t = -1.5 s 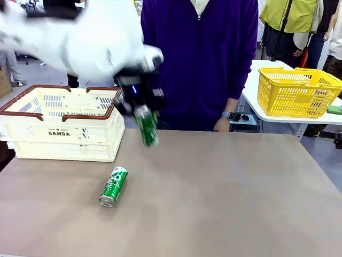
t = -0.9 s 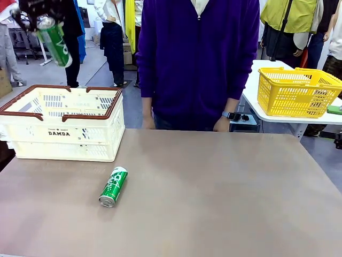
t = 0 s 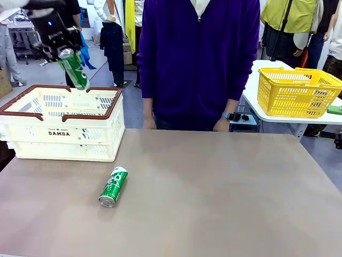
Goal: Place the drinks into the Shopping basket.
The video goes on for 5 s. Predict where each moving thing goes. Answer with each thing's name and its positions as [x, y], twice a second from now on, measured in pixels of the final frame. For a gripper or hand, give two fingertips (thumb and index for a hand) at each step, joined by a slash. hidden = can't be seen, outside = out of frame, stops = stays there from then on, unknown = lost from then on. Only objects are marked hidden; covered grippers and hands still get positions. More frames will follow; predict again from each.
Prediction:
green soda can: [74, 70] [82, 87] [89, 105] [94, 114] [95, 142] [95, 147] stops
hand on the left: [156, 134]/[151, 140] [156, 134]/[151, 140] [156, 134]/[151, 140] [155, 134]/[151, 140] [155, 134]/[151, 140] [156, 134]/[151, 140] [158, 134]/[153, 141] [163, 133]/[160, 141] [160, 133]/[156, 140] [174, 123]/[172, 130] [188, 114]/[188, 120]
hand on the right: [213, 131]/[218, 139] [213, 131]/[218, 139] [213, 131]/[218, 139] [214, 131]/[218, 139] [213, 131]/[218, 139] [213, 131]/[218, 139] [213, 119]/[212, 125] [313, 73]/[322, 72] [312, 95]/[322, 96] [276, 84]/[284, 92] [240, 74]/[246, 87]
robot's left gripper: [78, 61]/[64, 68] [90, 83]/[77, 90] [95, 103]/[82, 107] [99, 110]/[86, 113] [102, 104]/[82, 109] [100, 87]/[79, 95] [85, 59]/[64, 76] [16, 75]/[10, 107] outside [2, 82]/[0, 115] [4, 82]/[1, 116]

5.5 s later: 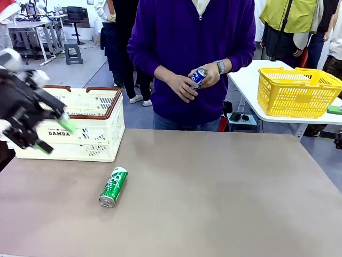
green soda can: [113, 187] [113, 187] [113, 187] [113, 187] [113, 187] [113, 187] [113, 187] [113, 187] [112, 187] [108, 178] [93, 161]
blue Pocari Sweat can: [196, 80] [194, 106] [197, 138] [220, 198] stops
hand on the left: [196, 84]/[197, 94] [196, 103]/[192, 117] [200, 130]/[193, 148] [225, 185]/[214, 210] [230, 190]/[216, 213] [226, 180]/[208, 199] [197, 141]/[185, 152] [156, 126]/[151, 132] [136, 130]/[132, 138] stops
hand on the right: [189, 76]/[196, 87] [208, 106]/[213, 112] [223, 130]/[227, 132] [219, 131]/[223, 133] [218, 131]/[223, 134] [218, 131]/[222, 134] [213, 131]/[218, 136] [204, 131]/[208, 137] [198, 130]/[203, 136] [200, 130]/[204, 136] [203, 131]/[207, 138]
robot's left gripper: [75, 134]/[53, 152] [88, 155]/[62, 160] [104, 166]/[81, 165] [94, 163]/[73, 162] [60, 144]/[40, 150] [110, 165]/[86, 164] [121, 177]/[98, 171] [121, 190]/[100, 183] [121, 193]/[102, 186] [121, 188]/[109, 183] [107, 157]/[91, 155]

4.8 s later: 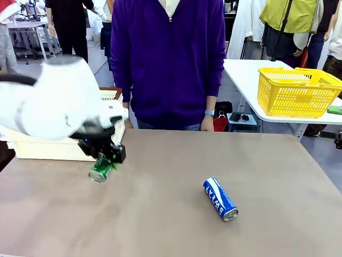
green soda can: [104, 164] [76, 156] [59, 132] [50, 99] [42, 96] [41, 101] [47, 97] [52, 108] [57, 118] [57, 130] [56, 143]
hand on the left: [134, 131]/[130, 138] [142, 131]/[138, 138] [179, 97]/[175, 106] outside outside outside outside outside [166, 111]/[162, 118] [162, 119]/[158, 126] [158, 130]/[154, 137]
hand on the right: [201, 131]/[205, 137] [207, 131]/[211, 138] [214, 132]/[218, 139] [218, 132]/[222, 139] [219, 132]/[223, 139] [218, 131]/[222, 139] [215, 131]/[220, 138] [213, 130]/[218, 137] [215, 130]/[219, 137] stops
robot's left gripper: [116, 168]/[103, 164] [81, 152]/[63, 152] [82, 150]/[63, 150] [74, 95]/[58, 96] [48, 102]/[31, 104] [50, 104]/[33, 106] [58, 98]/[45, 97] [61, 111]/[48, 110] [66, 122]/[53, 121] [68, 117]/[49, 115] [66, 105]/[43, 105]

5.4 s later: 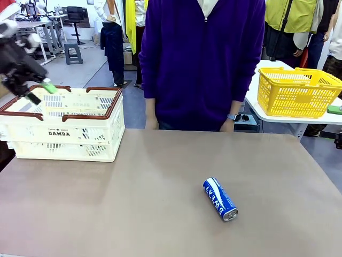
robot's left gripper: [53, 93]/[38, 102] outside outside outside outside outside [52, 87]/[48, 116] [172, 137]/[149, 155] [173, 135]/[149, 154] [222, 165]/[190, 172] [223, 182]/[192, 178]

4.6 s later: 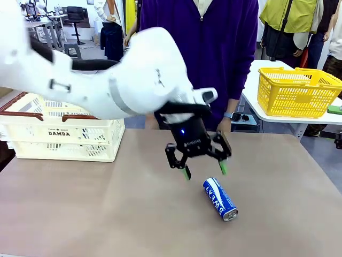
blue Pocari Sweat can: [221, 199] [221, 199] [221, 199] [221, 199] [221, 199] [220, 200] [220, 200] [220, 199] [219, 192] [211, 176] [191, 160]
robot's left gripper: [224, 173]/[191, 178] [225, 179]/[194, 175] [237, 176]/[206, 175] [240, 180]/[209, 179] [235, 198]/[206, 197] [227, 194]/[202, 200] [228, 194]/[204, 199] [223, 196]/[209, 199] [220, 194]/[208, 197] [213, 158]/[199, 160] [193, 142]/[179, 138]

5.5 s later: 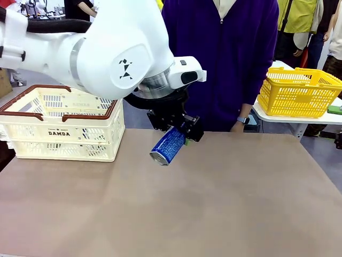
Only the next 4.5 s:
blue Pocari Sweat can: [170, 144] [136, 118] [78, 90] [79, 94] [84, 102] [90, 109] [93, 114] [95, 114] [95, 120] [94, 128]
hand on the left: outside [168, 128]/[165, 133] [165, 127]/[162, 131] [162, 126]/[158, 130] [160, 127]/[156, 131] [158, 127]/[154, 132] stops
hand on the right: [229, 134]/[232, 141] [227, 134]/[230, 141] [224, 134]/[227, 141] [220, 134]/[224, 141] [217, 133]/[221, 141] [214, 133]/[219, 140] [212, 132]/[217, 139] [211, 132]/[216, 139] stops
robot's left gripper: [188, 144]/[175, 140] [144, 105]/[132, 104] [90, 87]/[79, 90] [92, 89]/[81, 92] [94, 85]/[84, 87] [101, 105]/[91, 108] [104, 115]/[94, 117] [105, 115]/[93, 118] [105, 107]/[86, 112] [97, 78]/[78, 87]

